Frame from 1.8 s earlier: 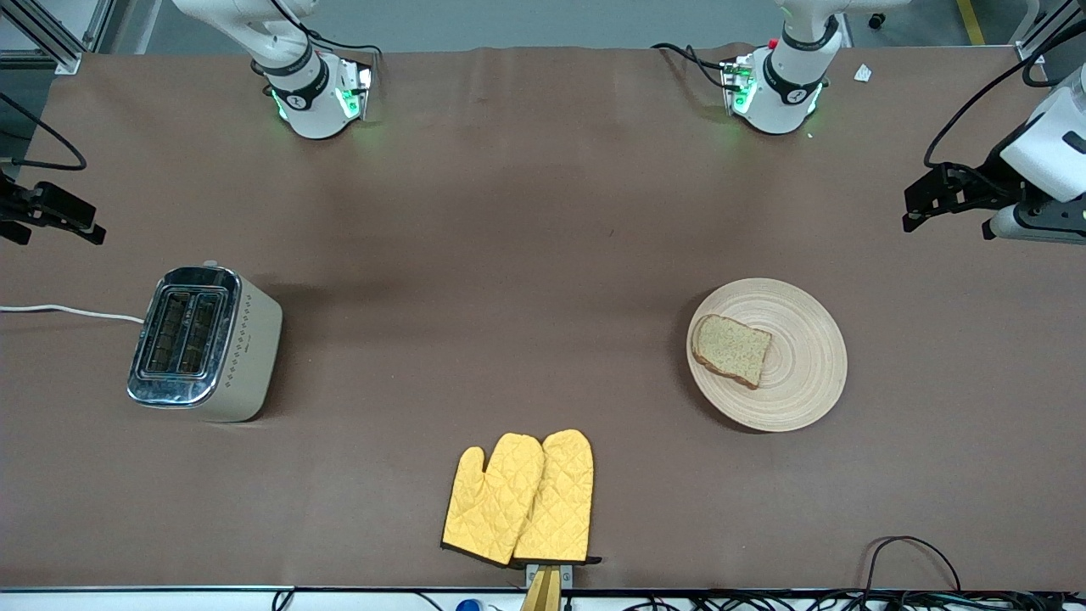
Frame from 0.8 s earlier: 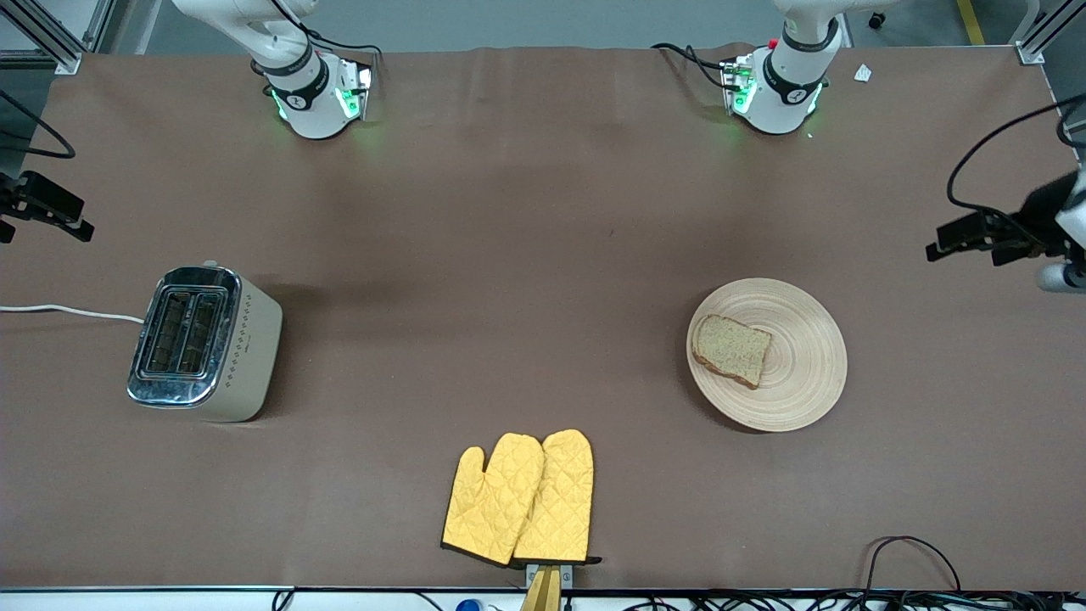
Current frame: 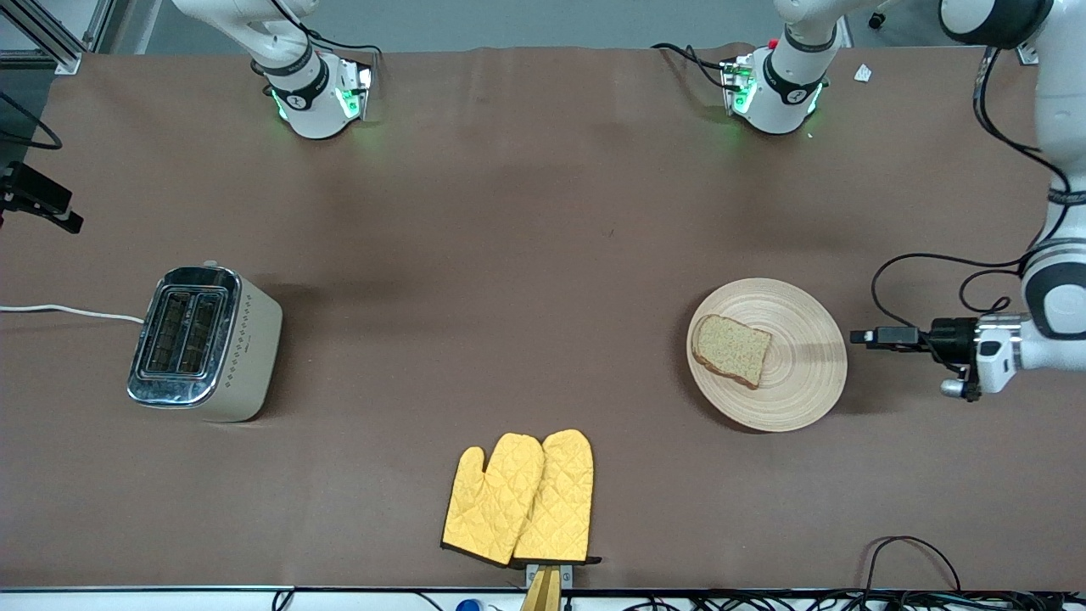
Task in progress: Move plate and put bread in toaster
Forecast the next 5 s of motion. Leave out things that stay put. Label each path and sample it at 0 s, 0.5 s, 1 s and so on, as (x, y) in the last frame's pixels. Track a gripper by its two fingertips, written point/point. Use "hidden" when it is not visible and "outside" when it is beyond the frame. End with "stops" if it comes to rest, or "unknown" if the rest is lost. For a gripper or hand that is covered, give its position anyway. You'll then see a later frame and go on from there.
round wooden plate: (767, 355) (767, 355) (766, 355) (755, 349) (669, 355) (571, 362) (491, 350) (444, 344) stops
slice of bread: (731, 350) (731, 350) (729, 350) (721, 338) (636, 343) (539, 351) (461, 343) (415, 338) stops
robot's left gripper: (854, 337)/(869, 343) (829, 345)/(841, 351) (820, 348)/(826, 353) (817, 352)/(818, 354) (746, 362)/(747, 364) (634, 368)/(635, 369) (531, 344)/(533, 345) (502, 338)/(504, 339) (492, 340)/(500, 342) (529, 371)/(553, 378) (600, 382)/(628, 392)
robot's right gripper: (4, 228)/(79, 228) outside/(75, 226) (3, 225)/(78, 225) (10, 224)/(84, 223) (10, 223)/(84, 223) (18, 225)/(91, 222) (61, 254)/(128, 251) (177, 324)/(232, 326) (268, 354)/(314, 363) (320, 344)/(363, 356) (344, 329)/(383, 343)

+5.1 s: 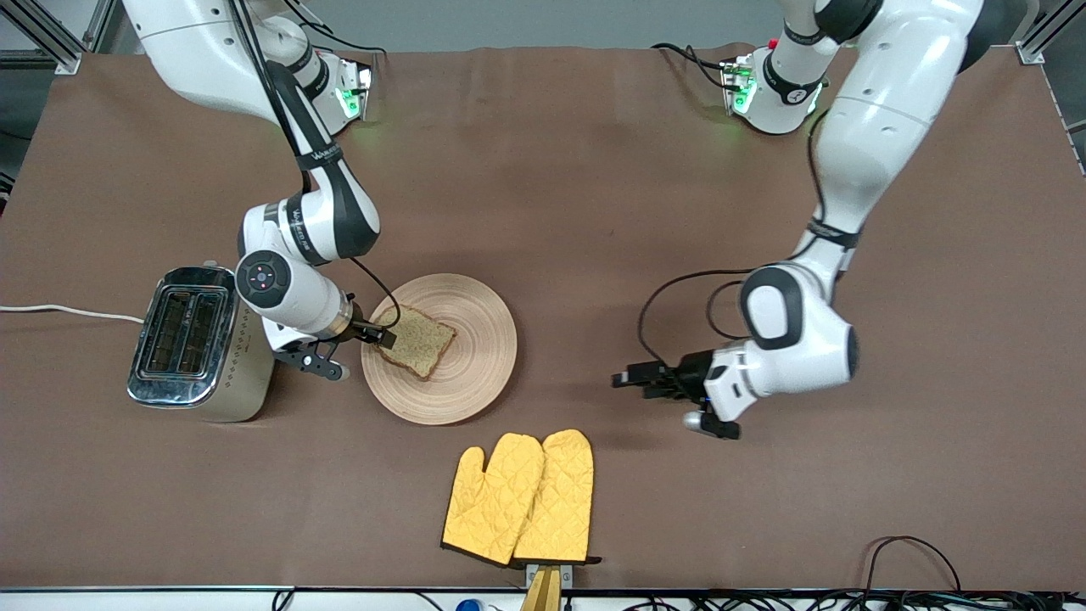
slice of bread: (412, 341) (412, 341) (412, 341) (413, 342) (413, 343) (414, 344) (370, 340) (321, 336) (235, 327) hidden (175, 324)
robot's left gripper: (614, 382)/(643, 392) (735, 363)/(775, 381) (825, 329)/(878, 349) (880, 289)/(948, 297) (937, 265)/(1009, 269) (933, 245)/(1008, 247) (933, 240)/(1008, 241) (935, 247)/(1010, 248) stops
robot's right gripper: (347, 328)/(385, 342) (357, 320)/(389, 331) (368, 319)/(392, 327) (369, 322)/(389, 329) (377, 325)/(383, 327) (379, 327)/(381, 327) (357, 321)/(360, 322) (286, 312)/(288, 313) (202, 301)/(204, 301) (141, 301)/(144, 302) (131, 303)/(134, 304)

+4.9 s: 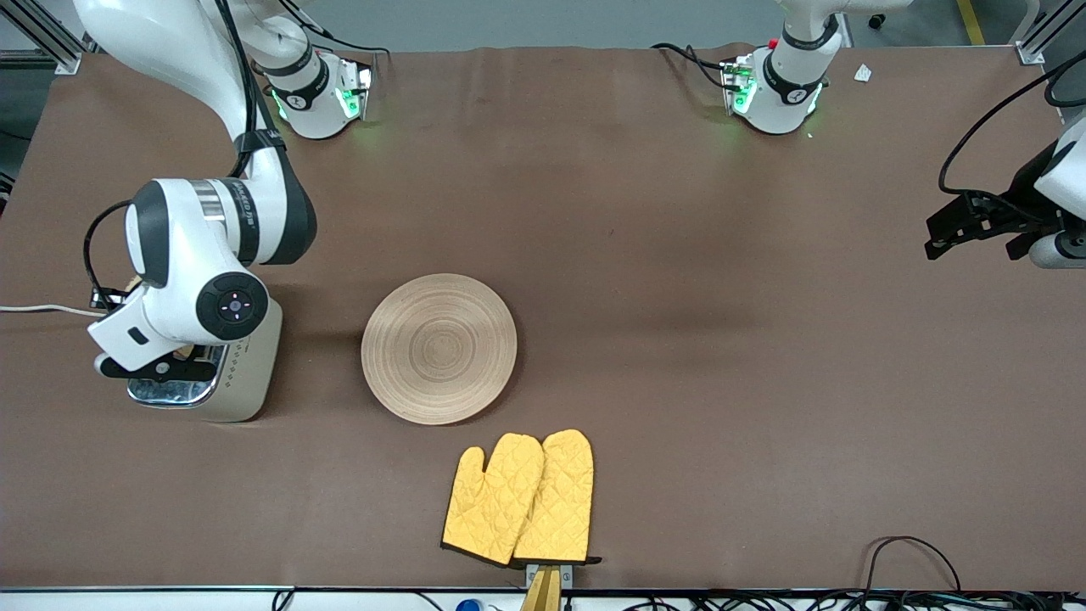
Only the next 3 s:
slice of bread: (175, 324) hidden hidden hidden hidden hidden (190, 341)
robot's right gripper: (130, 303)/(133, 303) (137, 306)/(140, 306) (151, 319)/(154, 319) (159, 332)/(163, 332) (168, 330)/(211, 331) (157, 301)/(227, 310) (130, 250)/(208, 265)

